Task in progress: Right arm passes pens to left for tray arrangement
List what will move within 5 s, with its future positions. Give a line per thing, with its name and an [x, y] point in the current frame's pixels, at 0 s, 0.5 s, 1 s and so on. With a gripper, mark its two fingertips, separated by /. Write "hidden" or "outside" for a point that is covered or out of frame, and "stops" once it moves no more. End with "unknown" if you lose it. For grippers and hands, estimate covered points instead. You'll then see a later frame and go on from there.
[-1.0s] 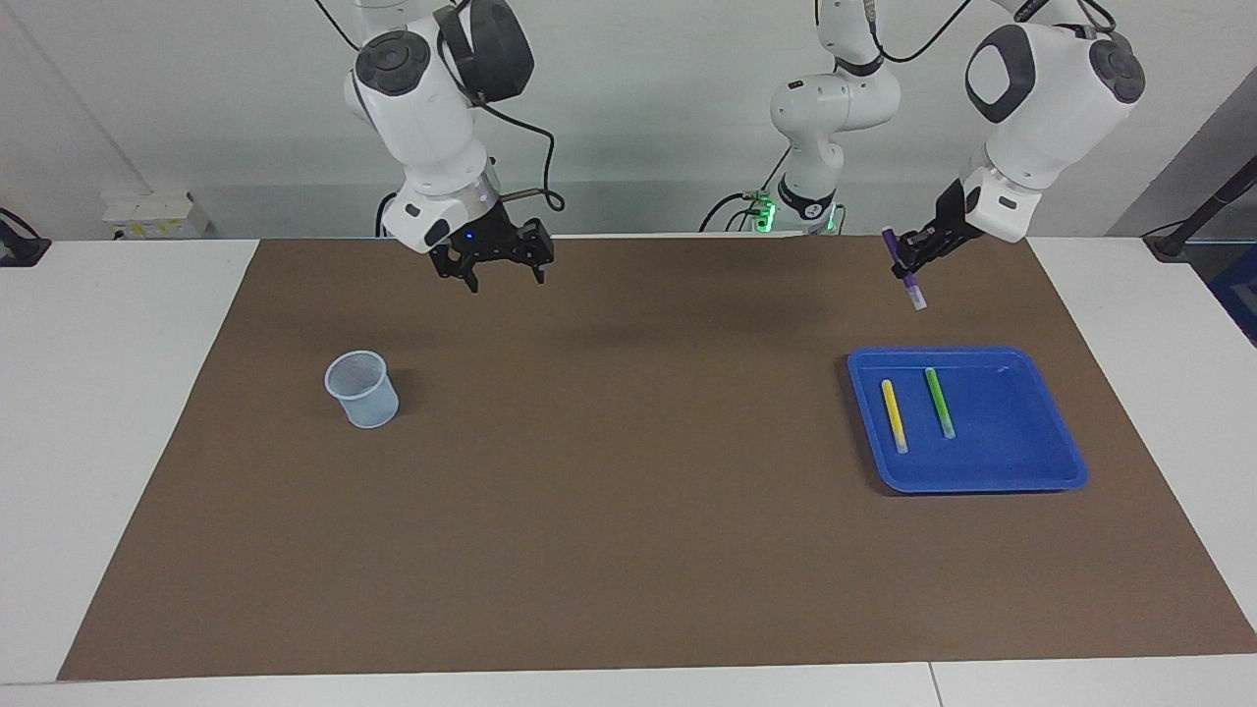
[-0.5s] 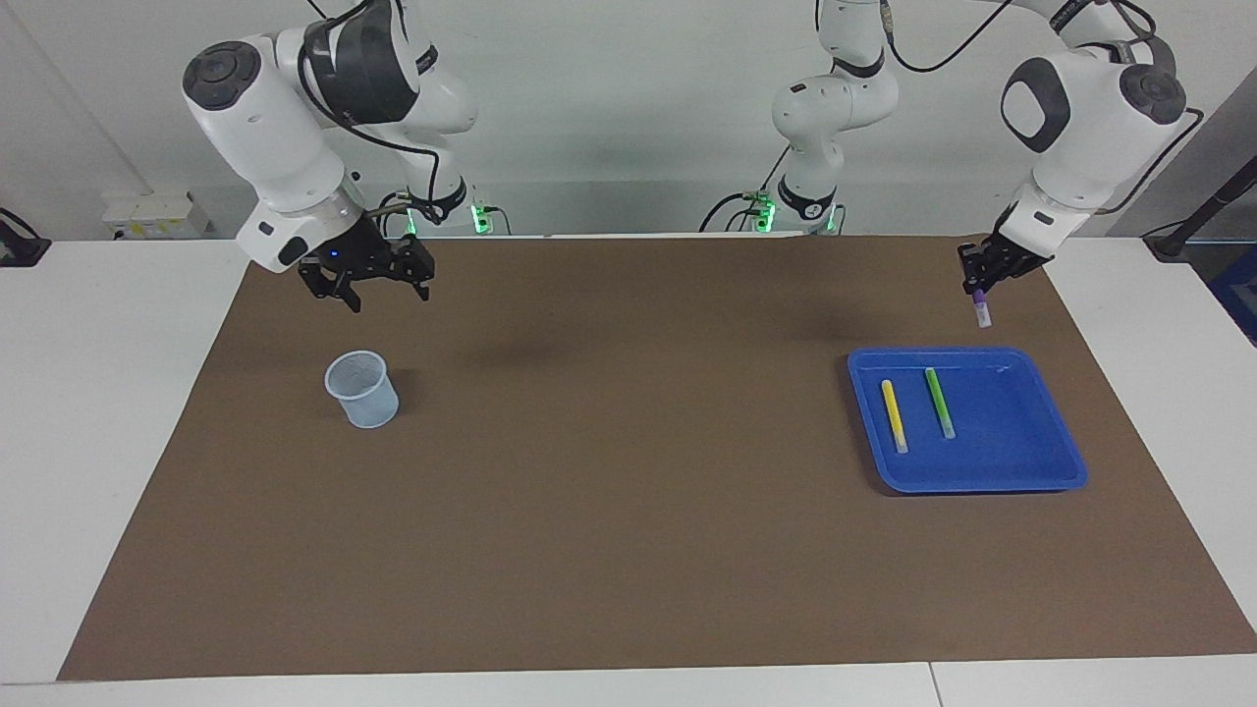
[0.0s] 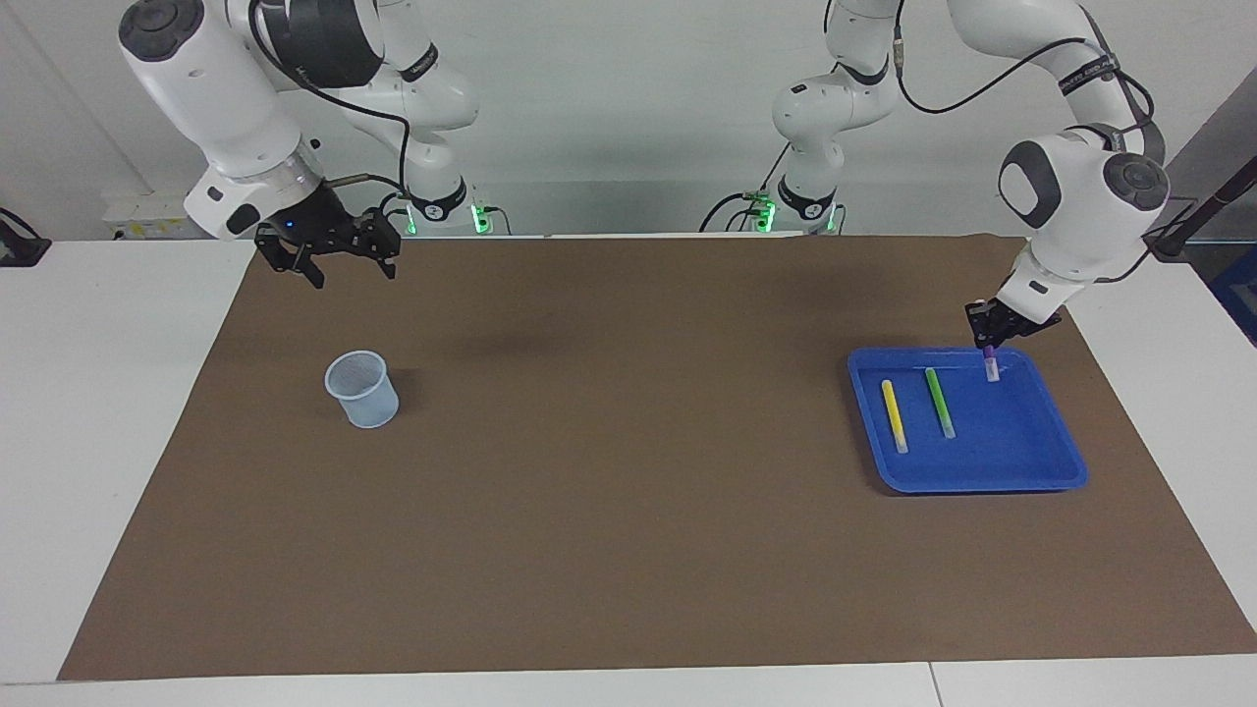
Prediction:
purple pen: [988, 346] [992, 377] [989, 397] [986, 408] stops
robot's left gripper: [982, 343]/[993, 343] [989, 376]/[999, 376] [984, 406]/[994, 406] [978, 409]/[998, 409] [977, 400]/[1032, 400] [998, 376]/[1060, 376] [988, 349]/[1054, 344] [968, 317]/[1034, 312] [934, 256]/[1005, 254] [940, 244]/[1005, 243] [934, 244]/[998, 244]
robot's right gripper: [324, 284]/[390, 275] [321, 285]/[388, 277] [312, 301]/[380, 295] [310, 301]/[379, 295] [309, 301]/[377, 295] [308, 301]/[377, 295] [304, 296]/[374, 290] stops

